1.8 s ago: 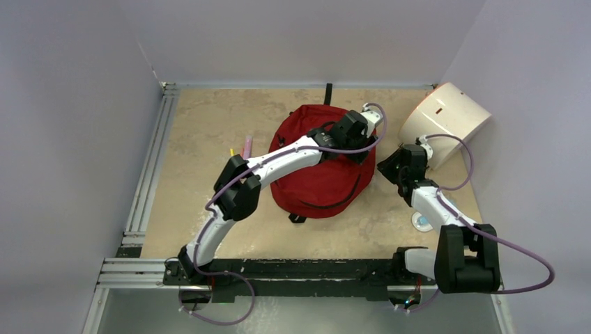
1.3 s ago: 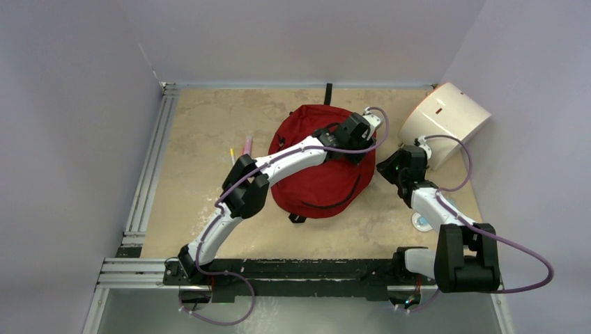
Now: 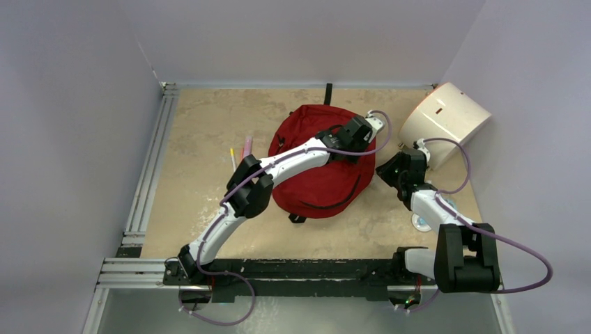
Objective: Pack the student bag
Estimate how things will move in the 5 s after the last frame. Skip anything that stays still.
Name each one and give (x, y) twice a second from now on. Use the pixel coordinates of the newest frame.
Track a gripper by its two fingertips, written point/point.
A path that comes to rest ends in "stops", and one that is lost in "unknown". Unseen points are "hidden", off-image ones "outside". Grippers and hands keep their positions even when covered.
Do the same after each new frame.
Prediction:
robot's left gripper: (356, 154)/(357, 154) (353, 151)/(354, 151) (354, 147)/(355, 148) (342, 146)/(343, 146) (318, 135)/(319, 135) (288, 128)/(288, 128) (286, 124)/(296, 126) (305, 131)/(320, 129) (308, 137)/(323, 135) (311, 138)/(321, 137) (317, 138)/(318, 138)
robot's right gripper: (378, 168)/(380, 170) (370, 164)/(379, 171) (363, 167)/(371, 174) (366, 168)/(366, 168) stops

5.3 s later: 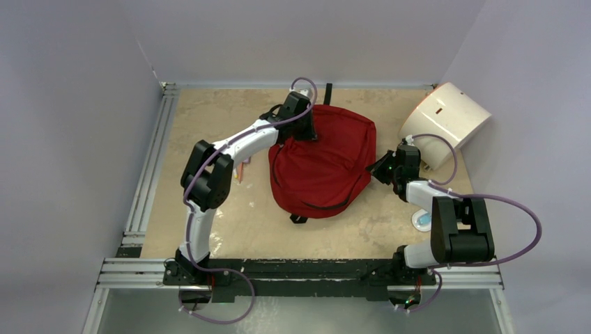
red backpack: (322, 161) (322, 161) (322, 161) (322, 161) (322, 161) (322, 161) (322, 160) (318, 157) (315, 151) stops
robot's left gripper: (315, 137)/(316, 137) (300, 133)/(301, 133) (284, 132)/(285, 132) (281, 133)/(282, 133) (270, 126)/(285, 126) (257, 170)/(273, 166) (271, 186)/(282, 183) (263, 164)/(265, 163) (266, 153)/(267, 153) stops
robot's right gripper: (368, 168)/(368, 168) (368, 167)/(368, 167) (368, 167)/(368, 167) (368, 166)/(368, 166) (369, 155)/(374, 158) (373, 136)/(380, 140) (364, 134)/(372, 137) (343, 132)/(352, 133) (331, 128)/(344, 126) (316, 142)/(333, 134) (312, 144)/(329, 134)

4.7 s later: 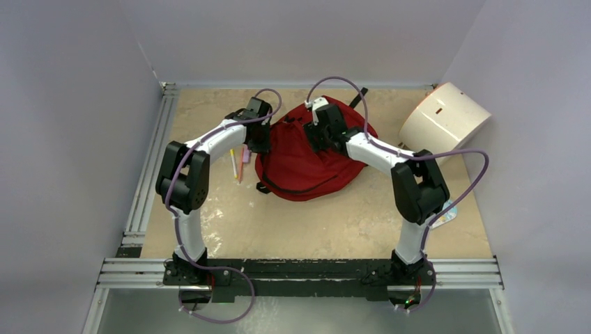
robot's left gripper: (266, 152)/(267, 152) (266, 152)/(267, 152) (266, 152)/(267, 152) (268, 152)/(269, 152) (268, 135)/(277, 134) (283, 128)/(292, 126) (297, 134)/(305, 133) (291, 140)/(300, 139) (313, 139)/(320, 138) (320, 130)/(328, 128) (320, 132)/(327, 130)
robot's right gripper: (314, 143)/(331, 135) (312, 143)/(328, 133) (325, 136)/(330, 134) (331, 126)/(331, 126) (329, 126)/(329, 126) (330, 125)/(330, 125) (328, 125)/(328, 125) (329, 127)/(329, 127) (330, 128)/(330, 128) (332, 131)/(337, 131) (377, 130)/(397, 146)

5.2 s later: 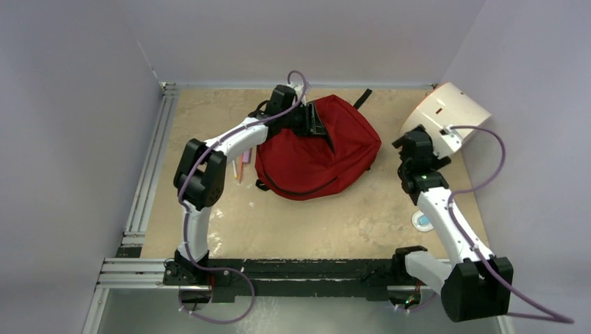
cream cylindrical container: (446, 125) (446, 125) (447, 122) (447, 121) (447, 121) (447, 121) (447, 121) (447, 118) (446, 114) stops
green and white glue stick: hidden hidden (428, 192) (425, 192) (423, 192) (417, 191) (412, 190) (415, 190) (417, 191) (420, 191) (425, 191)
robot's left gripper: (320, 134)/(327, 132) (321, 136)/(327, 135) (322, 137)/(328, 136) (322, 138)/(328, 137) (322, 138)/(328, 137) (321, 139)/(327, 138) (317, 140)/(323, 139) (316, 142)/(322, 141) (315, 144)/(321, 143) (312, 142)/(318, 141) (309, 141)/(315, 140)
robot's right gripper: (407, 139)/(423, 159) (432, 159)/(446, 179) (427, 165)/(441, 185) (420, 172)/(433, 192) (420, 175)/(427, 187) (419, 170)/(428, 186) (418, 153)/(435, 169) (389, 162)/(412, 171) (406, 159)/(428, 171) (401, 155)/(421, 166) (432, 136)/(444, 156)

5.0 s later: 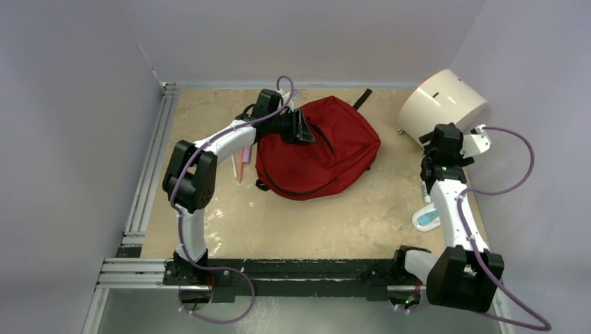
green and white glue stick: (426, 191) (426, 191) (425, 191) (398, 187) (366, 183) (361, 183) (363, 184) (366, 186) (369, 179) (354, 154) (333, 134)
robot's left gripper: (309, 141)/(315, 140) (310, 142)/(315, 141) (310, 142)/(316, 141) (310, 143)/(316, 141) (310, 142)/(316, 141) (310, 142)/(315, 141) (310, 142)/(315, 141) (308, 143)/(314, 141) (306, 142)/(313, 140) (300, 122)/(313, 123) (316, 139)/(329, 143)
robot's right gripper: (433, 137)/(444, 157) (442, 164)/(448, 185) (428, 173)/(433, 191) (411, 166)/(417, 183) (373, 158)/(386, 168) (366, 171)/(378, 177) (363, 175)/(371, 178) (364, 178)/(373, 182) (368, 180)/(371, 181) (360, 137)/(363, 139) (327, 124)/(329, 125)

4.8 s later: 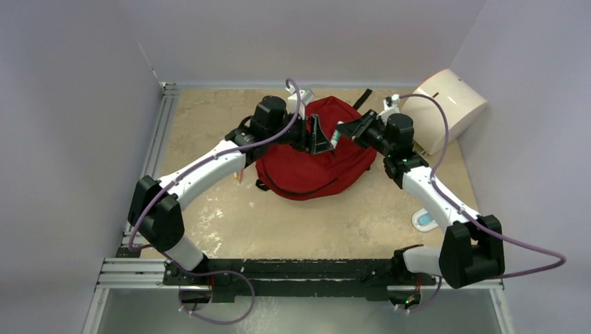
green and white glue stick: (336, 136) (329, 133) (329, 133) (307, 139) (285, 148) (284, 150) (285, 149) (296, 138) (305, 140) (312, 140) (317, 137)
robot's left gripper: (319, 141)/(331, 145) (320, 140)/(330, 142) (326, 141)/(330, 142) (311, 147)/(315, 147) (285, 151)/(289, 151) (284, 156)/(288, 155) (284, 157)/(288, 156) (298, 145)/(301, 144) (311, 142)/(315, 140) (313, 148)/(317, 147) (322, 137)/(326, 136)
robot's right gripper: (337, 126)/(339, 128) (326, 127)/(327, 128) (327, 128)/(328, 129) (335, 120)/(344, 123) (332, 122)/(345, 121) (316, 137)/(332, 132) (330, 136)/(334, 135) (327, 133)/(327, 133) (323, 133)/(323, 133) stops

